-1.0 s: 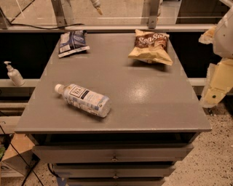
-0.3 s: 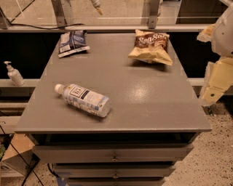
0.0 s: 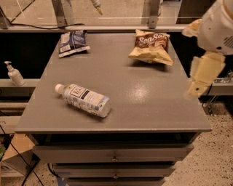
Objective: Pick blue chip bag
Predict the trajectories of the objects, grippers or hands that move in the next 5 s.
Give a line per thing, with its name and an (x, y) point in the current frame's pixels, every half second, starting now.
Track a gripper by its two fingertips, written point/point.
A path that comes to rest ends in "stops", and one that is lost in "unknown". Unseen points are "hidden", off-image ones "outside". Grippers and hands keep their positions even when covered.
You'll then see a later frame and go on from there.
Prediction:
robot gripper: (188, 97)/(183, 33) (170, 95)/(164, 30) (154, 88)/(151, 28) (138, 78)/(142, 27) (123, 68)/(132, 25) (120, 68)/(129, 27) (111, 65)/(123, 28) (100, 60)/(116, 28) (88, 55)/(108, 28) (86, 55)/(105, 28) (83, 55)/(103, 28)

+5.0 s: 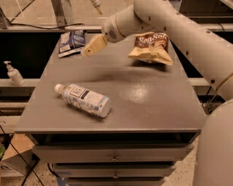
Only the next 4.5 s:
blue chip bag: (73, 43) (73, 43) (73, 43) (73, 43) (73, 43) (72, 43) (70, 42) (69, 40) (68, 37) (66, 25)
robot gripper: (83, 55)/(103, 28) (80, 54)/(100, 29) (77, 54)/(96, 31) (73, 54)/(93, 33) (70, 54)/(89, 34) (68, 53)/(85, 36) (70, 49)/(81, 38) (71, 43)/(78, 38) (72, 35)/(77, 31) (72, 20)/(76, 16)

